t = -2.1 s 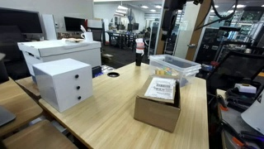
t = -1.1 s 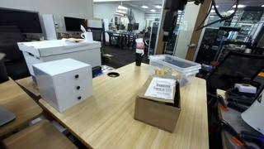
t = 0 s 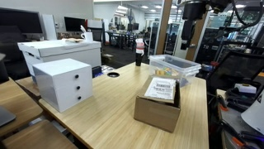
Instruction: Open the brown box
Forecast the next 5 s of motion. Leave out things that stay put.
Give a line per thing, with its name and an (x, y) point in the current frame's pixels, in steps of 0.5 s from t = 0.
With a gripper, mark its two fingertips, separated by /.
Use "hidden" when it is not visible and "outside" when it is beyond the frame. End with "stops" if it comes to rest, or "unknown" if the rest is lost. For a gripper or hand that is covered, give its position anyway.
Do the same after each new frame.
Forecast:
gripper: (186, 47)/(183, 50) (192, 55)/(188, 57) (193, 62)/(189, 63) (191, 62)/(187, 61) (191, 63)/(187, 63) (189, 66)/(185, 67) (186, 72)/(183, 74) (188, 77)/(184, 81) (186, 83)/(184, 86) (184, 86)/(184, 86) (177, 83)/(177, 83)

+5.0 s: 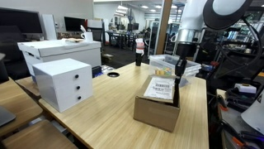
brown cardboard box: (158, 103) (154, 102) (152, 103) (151, 102) (148, 102) stops
gripper: (177, 83)/(177, 83) (171, 85)/(171, 85) (171, 86)/(170, 86) (167, 85)/(167, 85) (162, 80)/(162, 80) (160, 76)/(160, 76) (159, 70)/(159, 70) (158, 70)/(158, 70) (160, 71)/(160, 71) (170, 77)/(170, 77) (173, 80)/(173, 80)

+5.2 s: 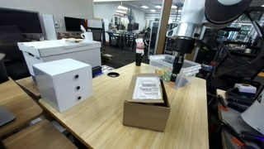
brown cardboard box: (147, 103) (147, 103) (146, 103) (139, 102) (132, 101) (131, 101) (130, 100) (130, 100) (129, 98) (127, 96) (125, 95)
gripper: (172, 81)/(172, 82) (169, 83)/(169, 83) (164, 85)/(164, 85) (157, 83)/(157, 83) (150, 77)/(150, 77) (144, 70)/(144, 70) (139, 64)/(139, 64) (134, 62)/(134, 62) (126, 64)/(126, 64) (120, 64)/(120, 64) (117, 67)/(117, 67)

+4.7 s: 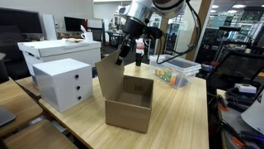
brown cardboard box: (126, 96) (124, 95) (123, 95) (121, 95) (120, 96) (119, 97) (118, 99) (122, 102) (125, 102) (130, 99) (134, 97)
gripper: (118, 65)/(118, 65) (116, 69)/(116, 69) (115, 72)/(115, 72) (115, 76)/(115, 76) (111, 74)/(111, 74) (106, 70)/(106, 70) (108, 77)/(108, 77) (111, 81)/(111, 81) (114, 82)/(114, 82) (118, 82)/(118, 82) (122, 81)/(122, 82)

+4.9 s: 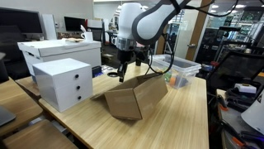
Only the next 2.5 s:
brown cardboard box: (134, 96) (138, 103) stops
gripper: (121, 81)/(121, 82) (123, 80)/(123, 80) (128, 69)/(128, 69) (136, 54)/(135, 54) (146, 43)/(144, 44) (165, 35)/(162, 37)

